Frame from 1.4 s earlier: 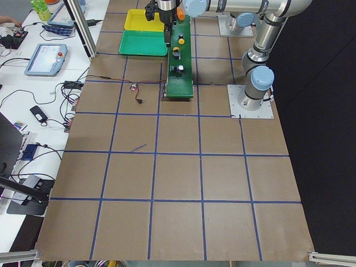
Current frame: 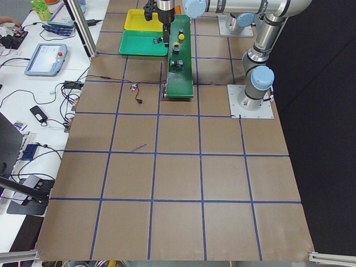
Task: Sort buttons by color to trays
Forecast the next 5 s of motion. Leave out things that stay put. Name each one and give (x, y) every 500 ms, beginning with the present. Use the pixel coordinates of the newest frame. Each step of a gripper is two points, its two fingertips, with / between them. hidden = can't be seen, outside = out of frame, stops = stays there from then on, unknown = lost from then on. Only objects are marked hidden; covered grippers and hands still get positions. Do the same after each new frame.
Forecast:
yellow push button: (181, 35) (181, 33) (181, 32) (181, 30) (181, 29) (181, 27) hidden hidden hidden hidden (148, 21)
yellow push button: (176, 48) (176, 46) (176, 44) (176, 42) (176, 40) (176, 39) (176, 37) (176, 36) (176, 34) (176, 33) (176, 31)
green push button: (177, 64) (177, 62) (177, 60) (177, 58) (177, 56) (177, 54) (177, 52) (177, 50) (177, 49) (177, 47) (177, 45)
robot's right gripper: (167, 26)/(167, 21) (178, 23)/(175, 18) (187, 20)/(181, 17) (186, 19)/(178, 18) (186, 23)/(178, 22) (185, 26)/(177, 25) (182, 26)/(178, 25) (169, 20)/(165, 19) (152, 17)/(147, 16) (156, 17)/(148, 15) (172, 17)/(163, 16)

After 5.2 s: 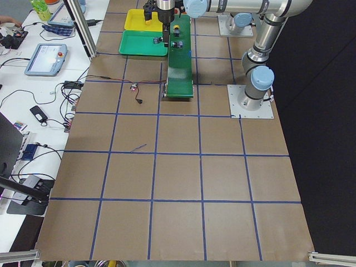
yellow push button: (176, 31) (176, 29) (176, 28) (175, 26) (171, 23) (163, 19) (157, 17) (157, 19) stops
green push button: (177, 45) (177, 43) (177, 41) (177, 40) (177, 38) (177, 37) (177, 35) (177, 33) (177, 32) stops
robot's right gripper: (179, 18)/(171, 17) (185, 21)/(175, 20) (184, 24)/(172, 23) (179, 26)/(169, 24) (176, 26)/(171, 25) (167, 20)/(163, 19) (158, 14)/(154, 13) (160, 15)/(153, 13) (168, 12)/(157, 9) (172, 16)/(162, 11) (175, 21)/(167, 15)

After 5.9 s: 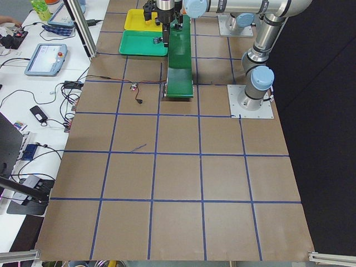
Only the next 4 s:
green push button: (177, 26) (176, 24) (175, 23) hidden hidden (147, 36) stops
robot's right gripper: (179, 28)/(174, 21) (180, 29)/(178, 24) (173, 26)/(171, 22) (158, 27)/(156, 24) (155, 27)/(151, 22) (161, 17)/(155, 10) outside outside outside

